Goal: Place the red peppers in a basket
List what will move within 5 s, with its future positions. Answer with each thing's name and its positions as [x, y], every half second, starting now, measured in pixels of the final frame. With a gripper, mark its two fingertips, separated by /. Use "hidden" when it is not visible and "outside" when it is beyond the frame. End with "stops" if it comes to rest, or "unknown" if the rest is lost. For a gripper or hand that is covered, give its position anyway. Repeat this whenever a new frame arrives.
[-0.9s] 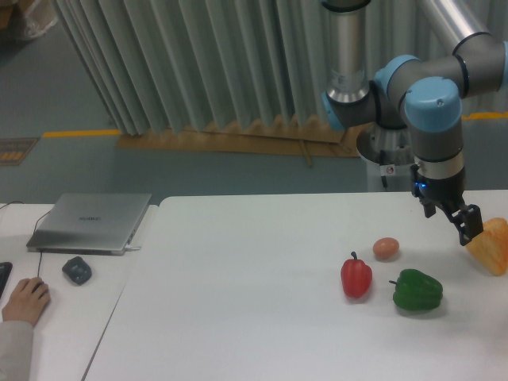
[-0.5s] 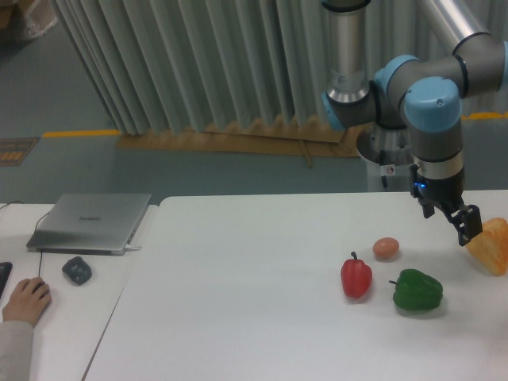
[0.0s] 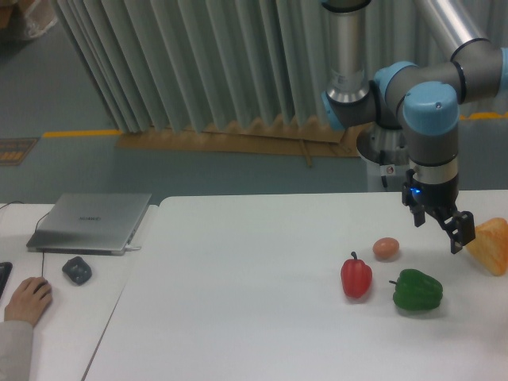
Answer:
red bell pepper: [356, 278] [356, 278] [356, 278] [356, 278] [356, 278] [356, 278] [356, 278] [356, 278] [356, 271] [369, 262] [413, 258]
gripper: [454, 248]/[420, 223] [437, 268]/[400, 246] [428, 270]/[386, 256] [402, 262]/[361, 257] [382, 267]/[342, 263] [377, 274]/[338, 268] [376, 279]/[338, 272] [367, 279]/[348, 275] [366, 268]/[345, 263] [367, 264]/[356, 262] [419, 256]/[407, 253]

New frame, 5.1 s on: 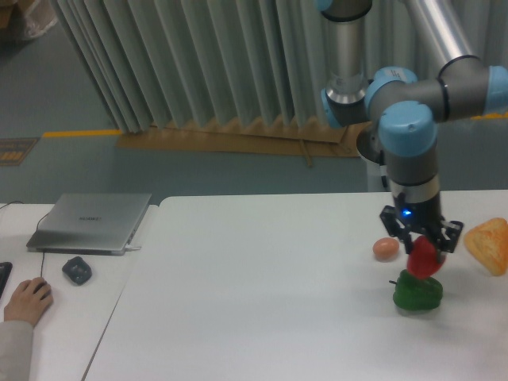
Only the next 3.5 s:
red bell pepper: [425, 257] [470, 254] [506, 252] hidden hidden hidden hidden hidden
gripper: [432, 256]/[419, 252] [478, 254]/[464, 249] outside outside outside outside outside outside

